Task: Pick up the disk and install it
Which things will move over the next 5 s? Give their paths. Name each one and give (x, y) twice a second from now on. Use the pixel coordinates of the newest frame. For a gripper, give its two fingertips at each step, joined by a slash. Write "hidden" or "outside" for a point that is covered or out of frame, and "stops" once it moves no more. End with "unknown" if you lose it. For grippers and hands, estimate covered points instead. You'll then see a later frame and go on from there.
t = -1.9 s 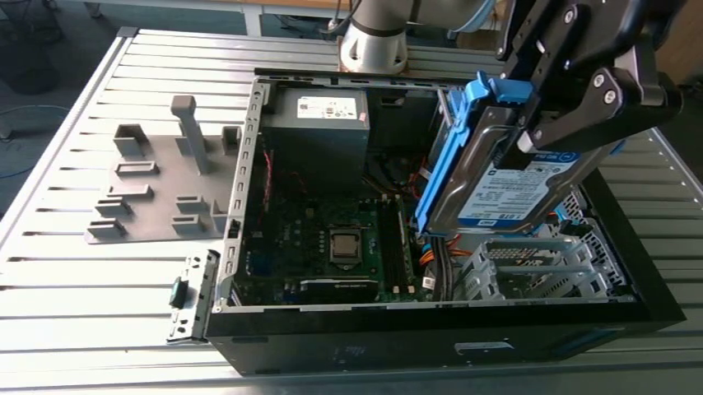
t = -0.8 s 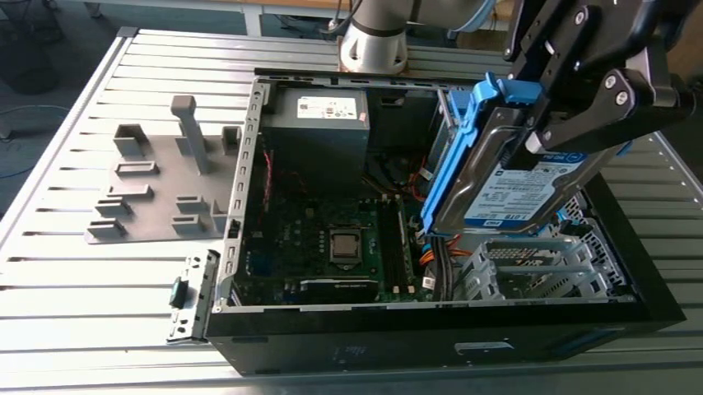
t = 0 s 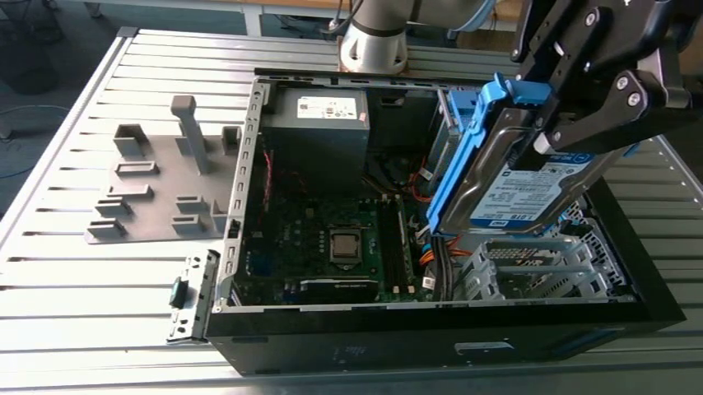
hard disk in blue caddy: (535, 166) (540, 170) (546, 175) (552, 177) (558, 177) (563, 178) (567, 178) (572, 179) (576, 179) (580, 179) (583, 179)
gripper: (509, 133)/(520, 162) (513, 137)/(524, 166) (518, 143)/(530, 173) (526, 144)/(538, 174) (533, 145)/(545, 174) (536, 145)/(549, 175) (541, 145)/(554, 175) (545, 146)/(558, 175) (550, 146)/(563, 175) (553, 146)/(567, 176) (557, 146)/(571, 176)

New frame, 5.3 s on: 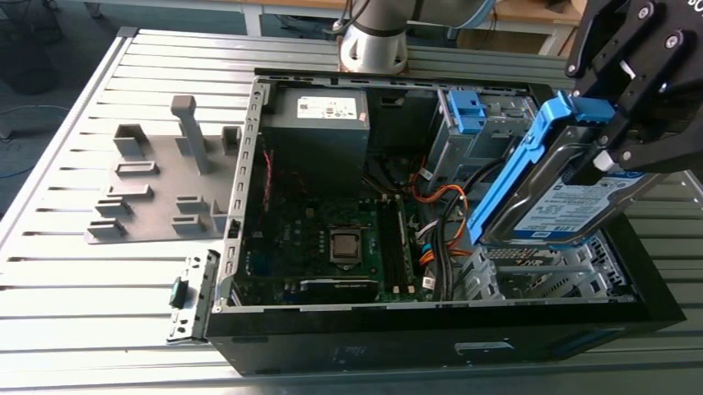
hard disk in blue caddy: (585, 179) (589, 179) (592, 179) (596, 179) (599, 179) (603, 180) (606, 180) (610, 180) (613, 180) (616, 180) (621, 181)
gripper: (559, 146)/(573, 176) (563, 147)/(577, 176) (567, 147)/(581, 176) (570, 147)/(585, 176) (573, 147)/(588, 177) (577, 148)/(592, 177) (580, 148)/(595, 177) (583, 148)/(599, 177) (587, 148)/(603, 177) (591, 148)/(607, 178) (596, 149)/(612, 178)

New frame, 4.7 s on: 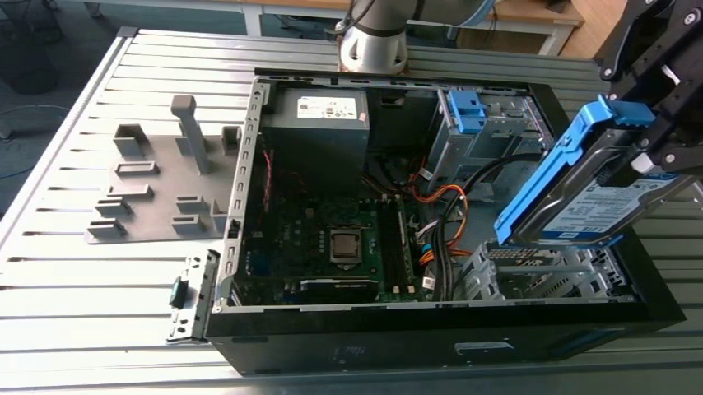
hard disk in blue caddy: (617, 180) (623, 181) (629, 182) (627, 186) (624, 191) (620, 198) (615, 204) (612, 206) (612, 206) (610, 208) (607, 210)
gripper: (593, 149)/(608, 178) (599, 149)/(615, 178) (606, 150)/(623, 178) (605, 154)/(621, 183) (602, 161)/(617, 189) (597, 168)/(612, 196) (590, 175)/(605, 203) (588, 178)/(602, 206) (587, 178)/(601, 206) stops

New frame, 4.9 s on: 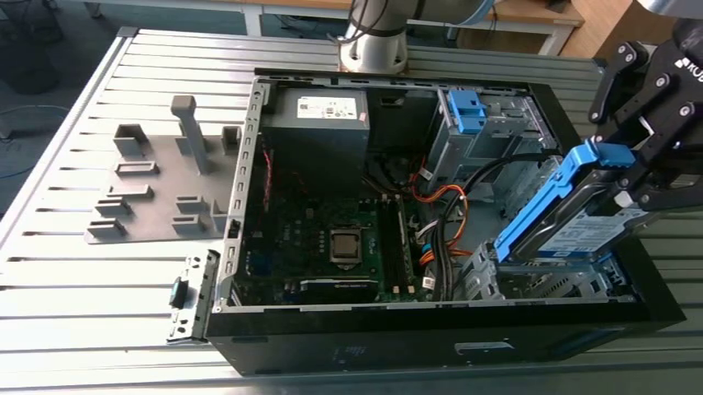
hard disk in blue caddy: (607, 210) (604, 212) (600, 214) (596, 216) (592, 218) (589, 222) (585, 225) (582, 228) (578, 231) stops
gripper: (583, 180)/(597, 208) (581, 183)/(594, 211) (578, 184)/(591, 211) (575, 187)/(588, 214) (571, 191)/(583, 218) (568, 195)/(580, 222) (564, 199)/(575, 226) (561, 202)/(572, 229) (559, 205)/(570, 231) stops

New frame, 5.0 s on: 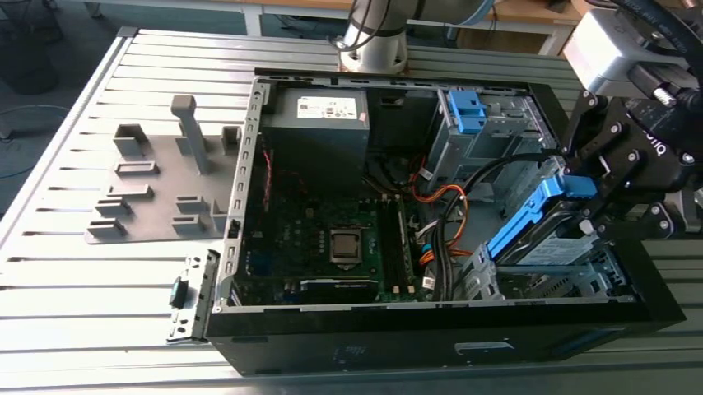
hard disk in blue caddy: (576, 234) (531, 267) (513, 280) stops
gripper: (557, 207)/(568, 233) (556, 203)/(569, 237) (556, 204)/(569, 236) (559, 213)/(565, 228) (562, 220)/(562, 220) (561, 220)/(562, 220) (563, 221)/(563, 221) (569, 223)/(569, 224) (573, 227)/(573, 227) (575, 231)/(575, 232) (582, 234)/(582, 235)

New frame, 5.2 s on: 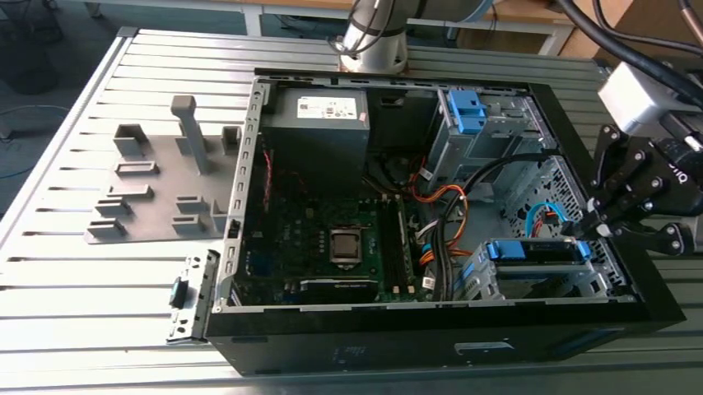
gripper: (586, 235)/(586, 235) (593, 237)/(593, 237) (596, 238)/(596, 238) (596, 238)/(596, 238) (595, 236)/(597, 240) (591, 227)/(601, 250) (589, 221)/(605, 255) (587, 220)/(602, 253) (581, 217)/(595, 249) (575, 215)/(589, 246) (575, 215)/(589, 245)

